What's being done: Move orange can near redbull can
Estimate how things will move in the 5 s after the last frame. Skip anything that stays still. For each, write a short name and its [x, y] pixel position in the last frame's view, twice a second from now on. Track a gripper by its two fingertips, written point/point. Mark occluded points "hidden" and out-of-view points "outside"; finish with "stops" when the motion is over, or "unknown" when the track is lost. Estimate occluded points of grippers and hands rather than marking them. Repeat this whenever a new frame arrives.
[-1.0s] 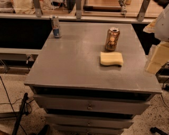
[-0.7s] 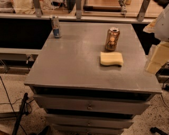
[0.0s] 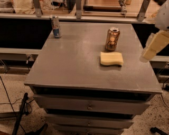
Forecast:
robot gripper with cream fingers: [143, 60]/[146, 20] [134, 46]/[140, 13] [125, 41]/[132, 13] [117, 39]/[124, 17] [112, 39]/[119, 22] [109, 39]/[114, 26] [108, 37]/[112, 28] stops

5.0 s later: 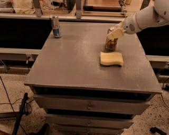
orange soda can: [112, 39] [106, 30] [102, 21] [98, 23] [87, 27] [78, 29] [74, 28] [71, 27] [68, 26] [69, 30] [69, 31]
robot gripper with cream fingers: [108, 37]/[112, 29] [102, 28]/[107, 20] [98, 19]/[103, 11] [94, 21]/[99, 13] [84, 25]/[88, 18] [75, 28]/[79, 20] [71, 27]/[75, 19] [67, 25]/[71, 18] [64, 24]/[68, 17] [65, 29]/[69, 20] [69, 31]/[74, 18]

